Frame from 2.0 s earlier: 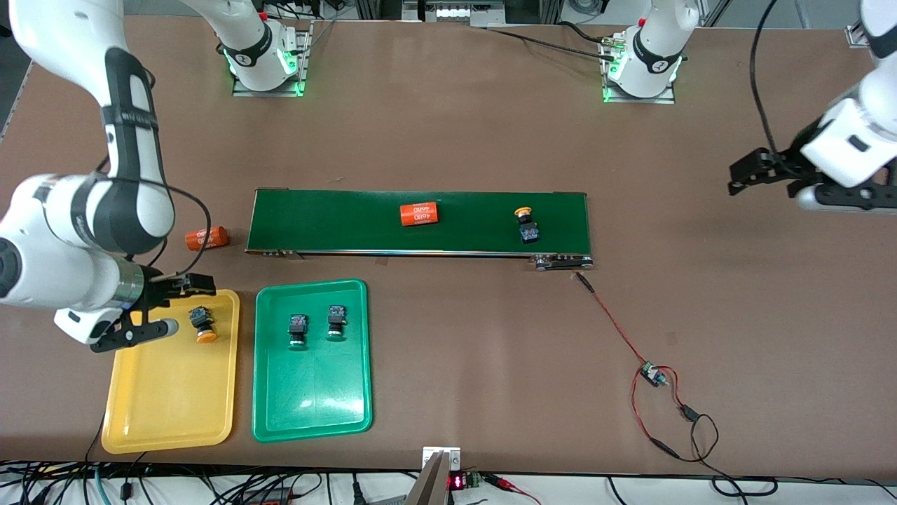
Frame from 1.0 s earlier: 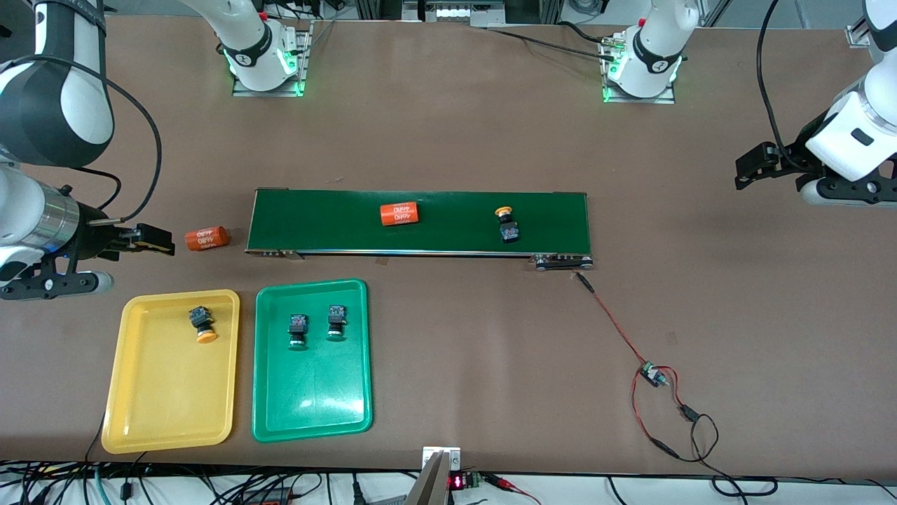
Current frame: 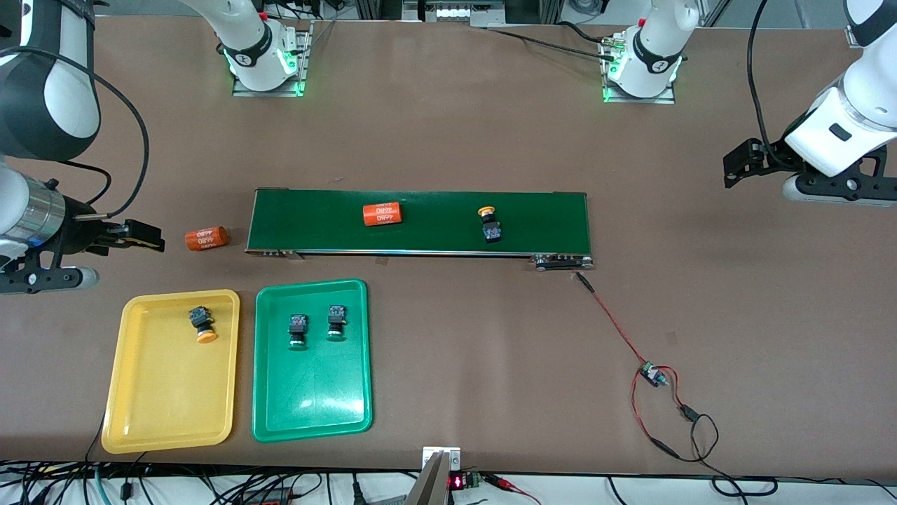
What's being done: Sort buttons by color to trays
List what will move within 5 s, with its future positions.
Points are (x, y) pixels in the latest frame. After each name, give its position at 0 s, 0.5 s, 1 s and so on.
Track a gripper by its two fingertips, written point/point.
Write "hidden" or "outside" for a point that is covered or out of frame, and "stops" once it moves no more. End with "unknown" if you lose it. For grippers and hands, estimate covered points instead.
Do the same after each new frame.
yellow-capped black push button: (489, 224) (481, 224) (473, 224) (465, 224) (457, 224) (450, 224) hidden hidden hidden hidden (373, 272)
orange cylinder: (381, 213) (373, 213) (365, 213) (357, 213) (349, 213) hidden (334, 213) (326, 213) (318, 213) (310, 212) hidden
robot's right gripper: (108, 249)/(159, 247) (129, 248)/(179, 244) (164, 242)/(212, 237) (226, 235)/(273, 226) (293, 224)/(339, 220) (359, 215)/(402, 214) (400, 213)/(440, 216) (412, 216)/(450, 218) (419, 221)/(445, 224) (421, 228)/(438, 230) (382, 265)/(399, 270)

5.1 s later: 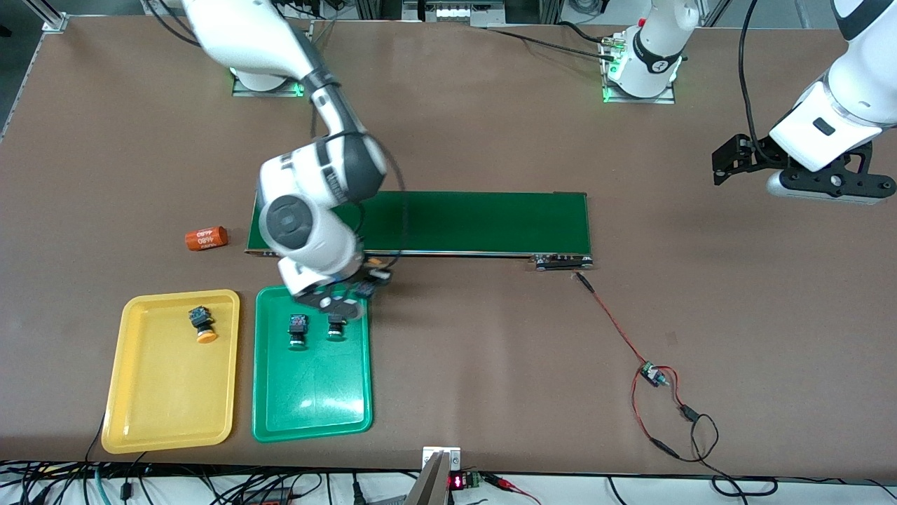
yellow-capped black push button: (373, 272) (308, 288) (243, 303) (193, 320) (171, 340) (167, 356) stops
orange cylinder: hidden hidden hidden (275, 211) (267, 210) (258, 210) (248, 212) (235, 215) (222, 211) (223, 201) (224, 193)
robot's right gripper: (361, 276)/(378, 281) (269, 305)/(286, 305) (223, 314)/(242, 310) (178, 325)/(196, 319) (162, 354)/(180, 347) (146, 358)/(173, 348) (142, 339)/(182, 324) (132, 324)/(175, 305) (159, 286)/(205, 269) (127, 259)/(178, 244) (61, 215)/(117, 211)

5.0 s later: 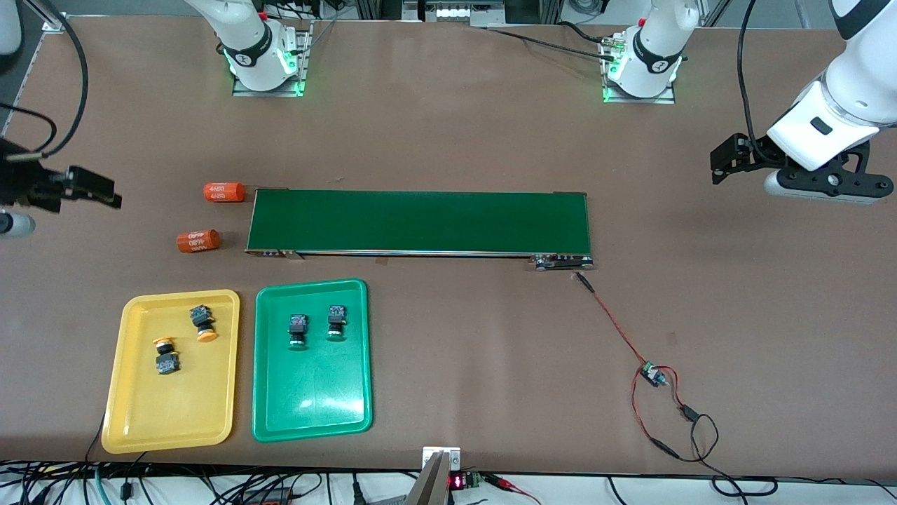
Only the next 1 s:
robot's right gripper: (61, 208)/(117, 204) (63, 195)/(118, 194) (58, 172)/(115, 171)

